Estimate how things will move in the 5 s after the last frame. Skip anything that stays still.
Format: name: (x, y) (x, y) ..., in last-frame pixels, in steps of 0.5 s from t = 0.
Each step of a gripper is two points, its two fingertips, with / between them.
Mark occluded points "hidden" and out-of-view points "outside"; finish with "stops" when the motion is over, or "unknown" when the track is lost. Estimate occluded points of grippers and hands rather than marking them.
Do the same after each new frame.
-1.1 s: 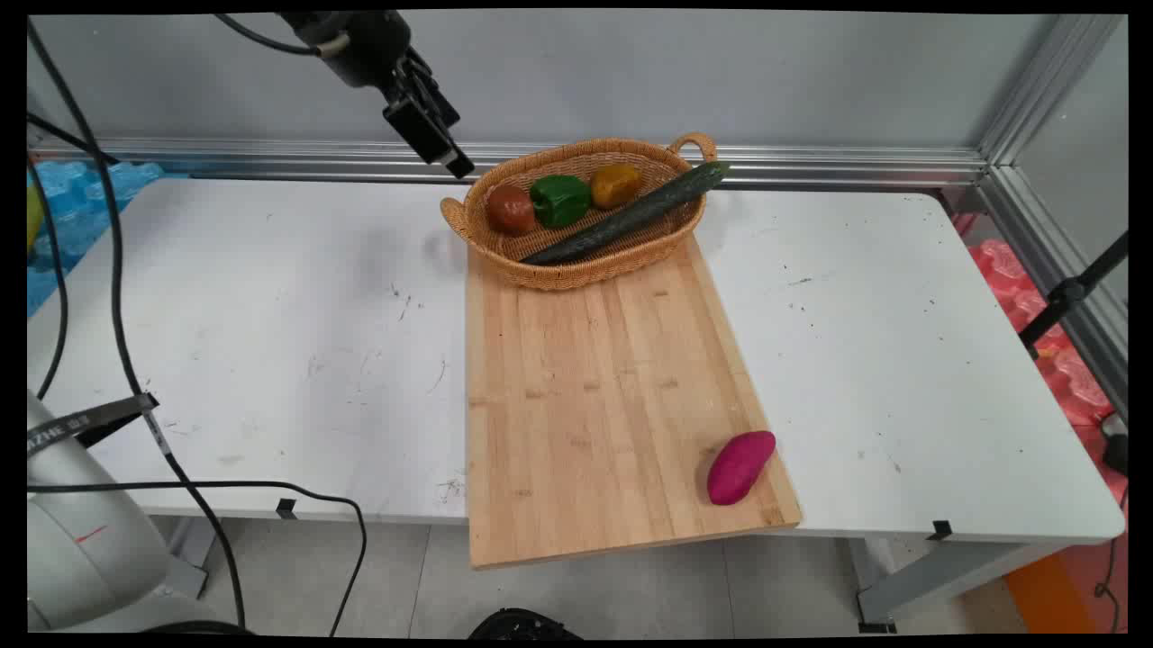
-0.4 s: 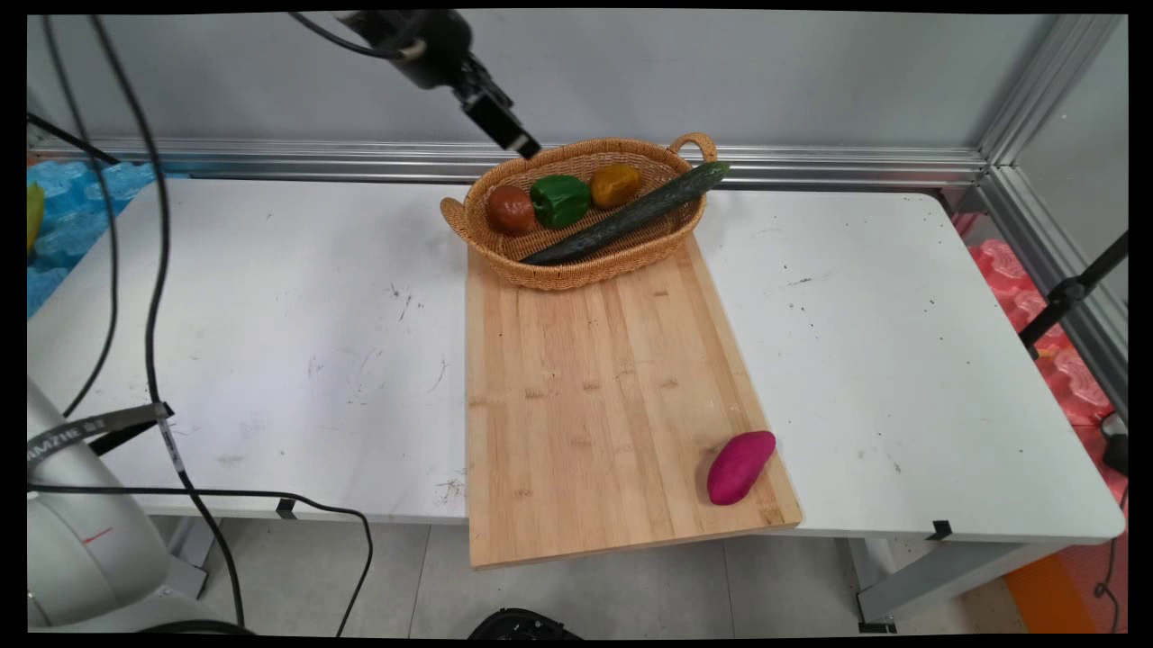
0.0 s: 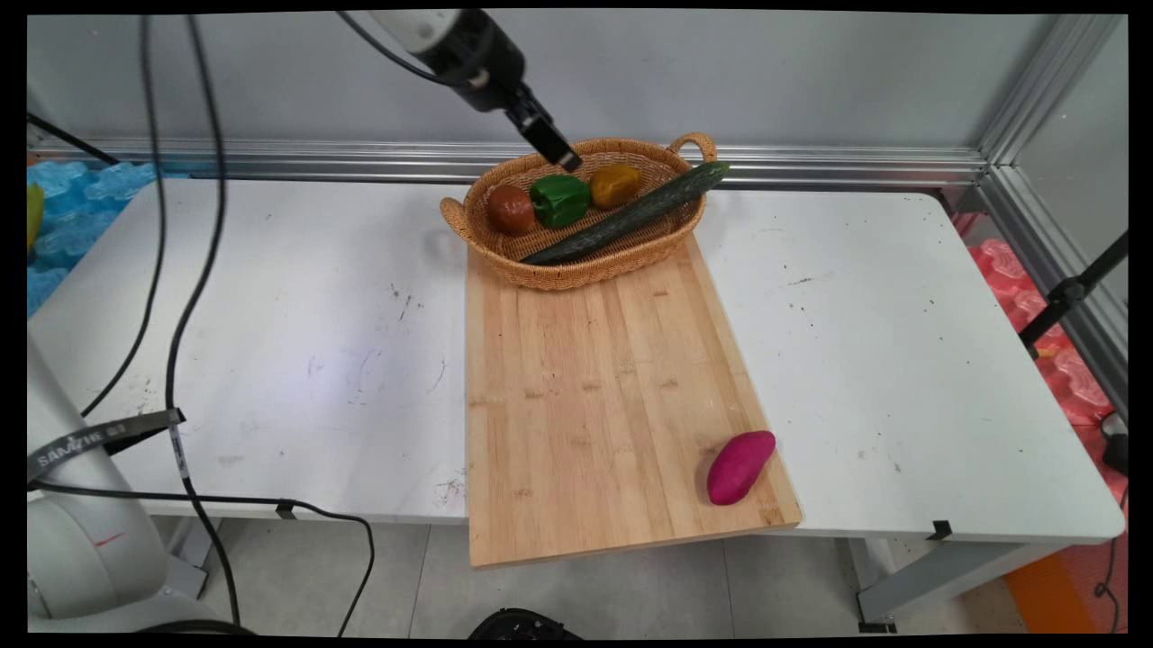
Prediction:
green cucumber: (629, 216) (629, 216) (629, 216) (629, 216) (629, 213) (632, 191) (643, 145) (636, 152) (612, 210) (597, 262) (589, 302)
robot gripper: (573, 169)/(555, 135) (610, 194)/(598, 162) (628, 218)/(617, 188) (636, 232)/(625, 203) (635, 229)/(627, 205) (638, 205)/(631, 183) (650, 162)/(642, 140) (644, 172)/(636, 147) (623, 228)/(616, 202) (610, 276)/(604, 252) (604, 312)/(598, 290)

